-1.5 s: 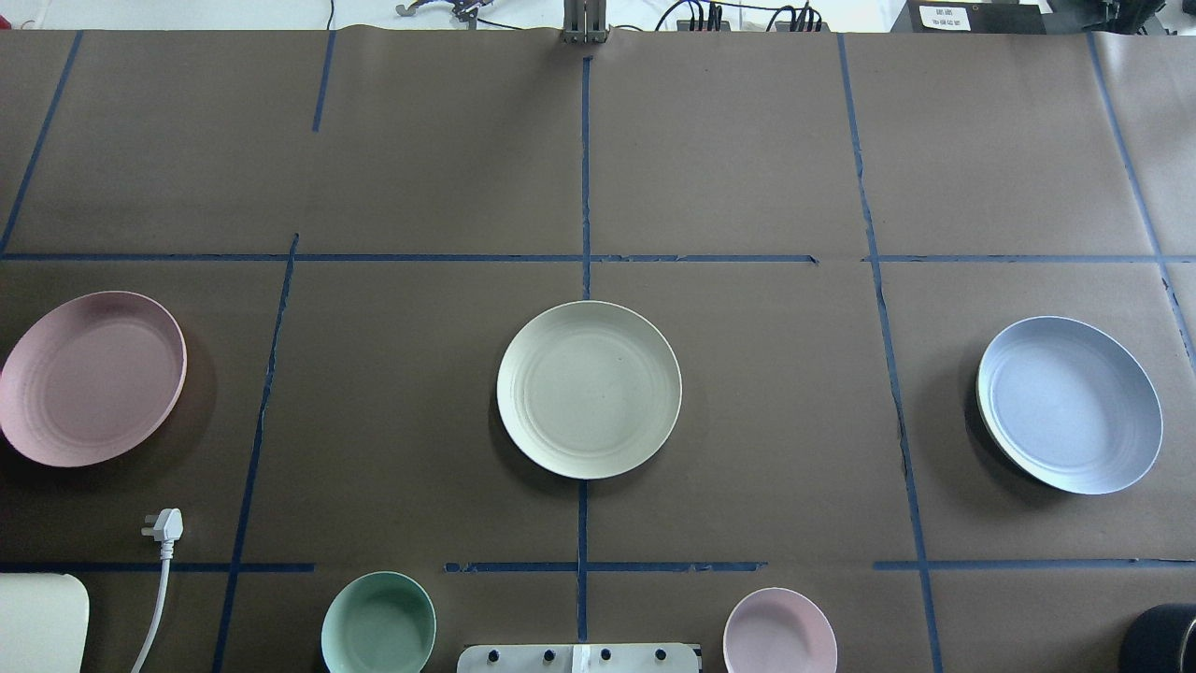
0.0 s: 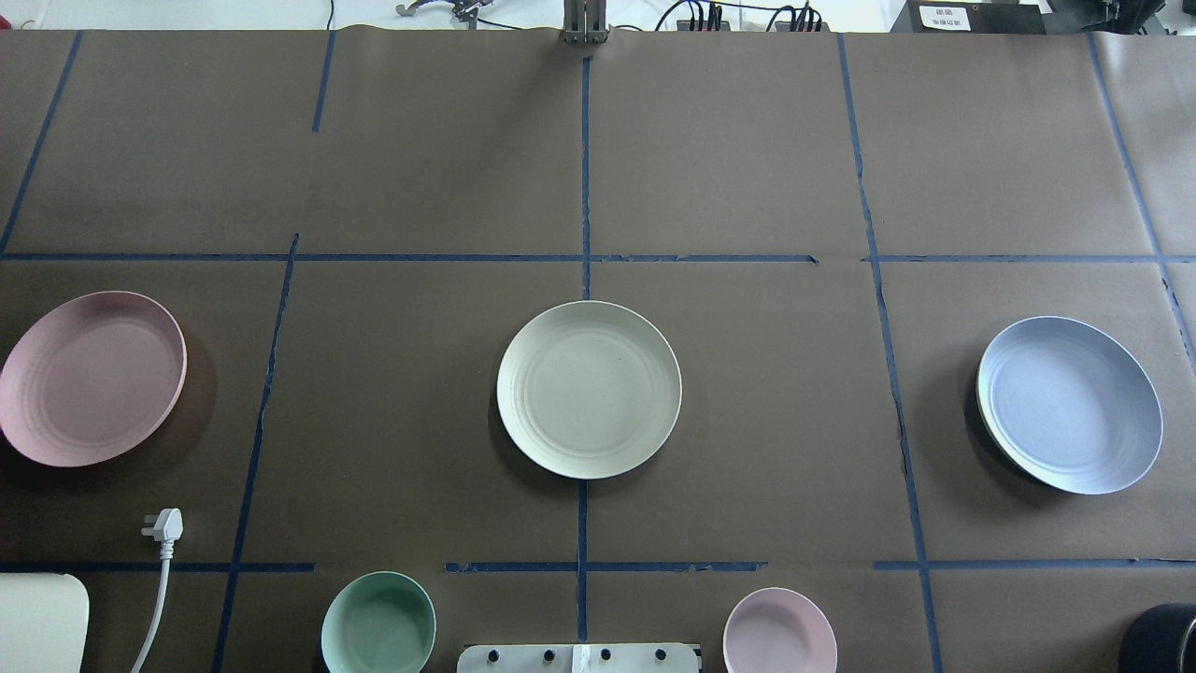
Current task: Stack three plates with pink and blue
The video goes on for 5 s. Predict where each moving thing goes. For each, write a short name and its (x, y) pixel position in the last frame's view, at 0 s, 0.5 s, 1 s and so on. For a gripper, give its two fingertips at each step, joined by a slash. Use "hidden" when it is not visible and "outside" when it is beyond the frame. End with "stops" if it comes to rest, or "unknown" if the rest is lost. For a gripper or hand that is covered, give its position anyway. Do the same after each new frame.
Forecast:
pink plate: (92, 378) (92, 378) (92, 378) (92, 378) (121, 372) (153, 365) (219, 337) (387, 340) (525, 372) (571, 376) (593, 383)
robot's left gripper: outside outside outside/(19, 370) outside/(18, 377) outside/(10, 381) (24, 390)/(27, 389) (112, 338)/(115, 337) (278, 327)/(281, 326) (447, 391)/(451, 390) (491, 382)/(494, 381) (490, 397)/(512, 391)

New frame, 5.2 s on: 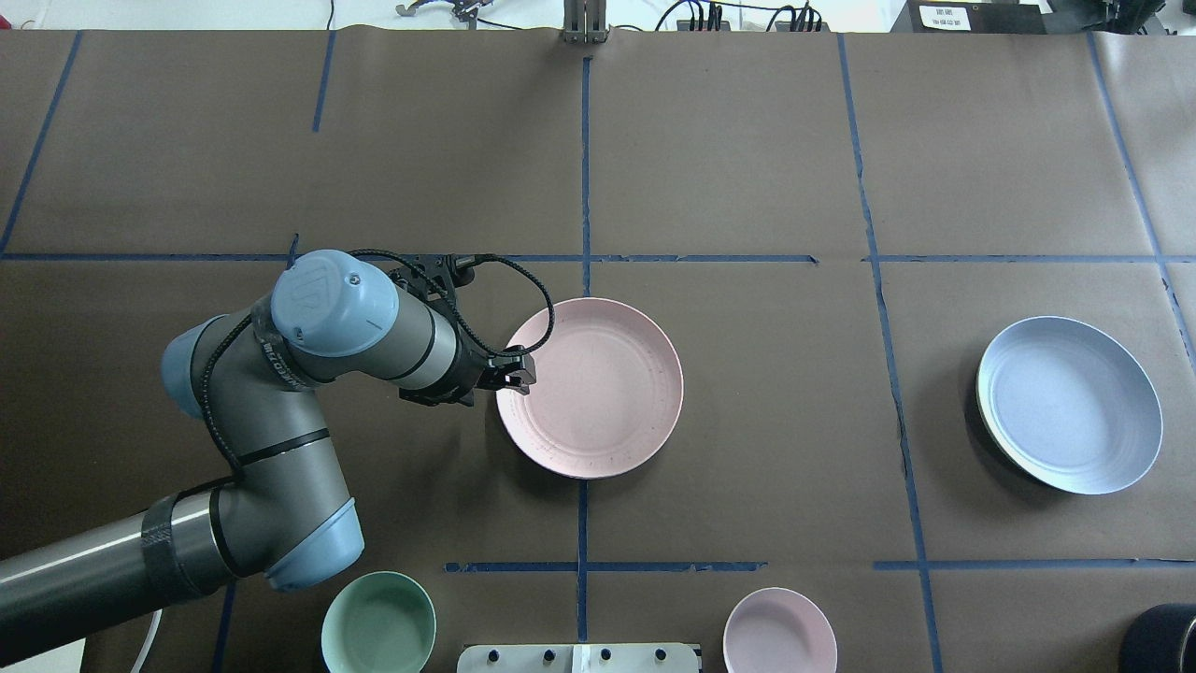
blue plate: (1069, 404) (1069, 404) (1069, 404) (1069, 404) (1069, 404) (1069, 404) (1069, 404) (1045, 405) (926, 363) (769, 306) (613, 353)
robot's left gripper: (471, 398)/(515, 389) (328, 354)/(397, 352) outside/(64, 326) outside outside stops
robot's right gripper: outside outside outside outside outside (1135, 401)/(1194, 403) (1125, 410)/(1156, 411) (1118, 404)/(1124, 404) (1037, 351)/(1040, 352) (844, 319)/(847, 320) (691, 364)/(695, 365)

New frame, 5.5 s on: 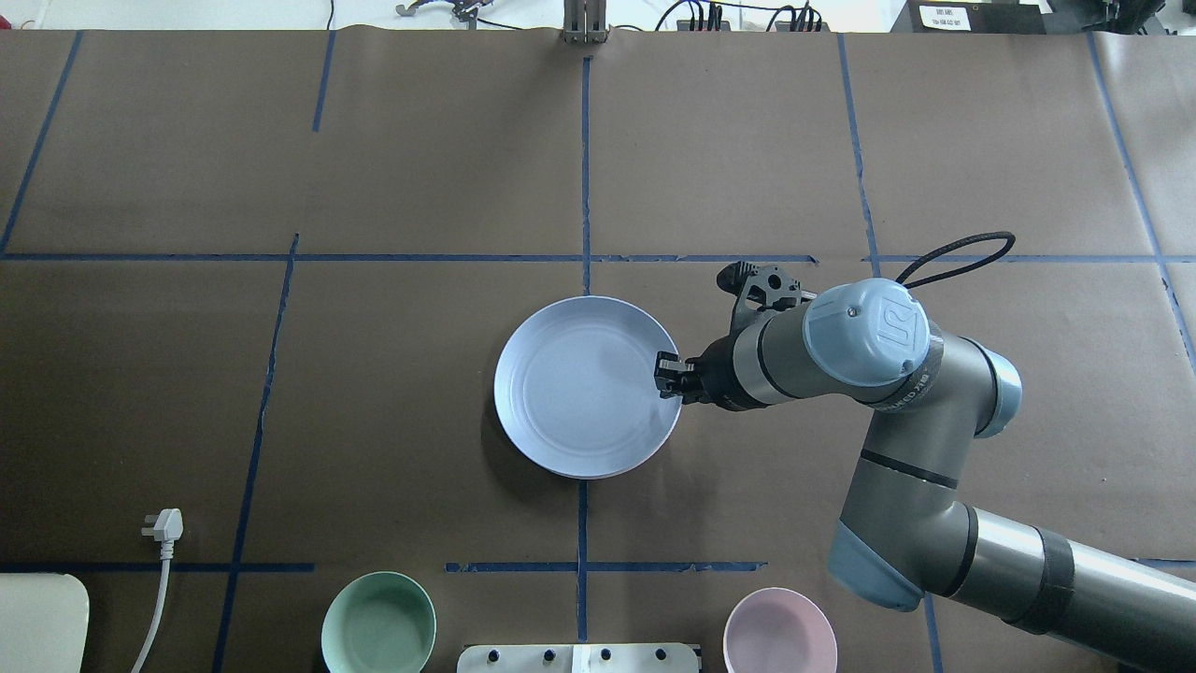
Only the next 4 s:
robot's right gripper: (667, 389)/(679, 392) (687, 346)/(750, 363) (837, 262)/(907, 264) (1105, 244)/(1174, 227) outside outside outside stops

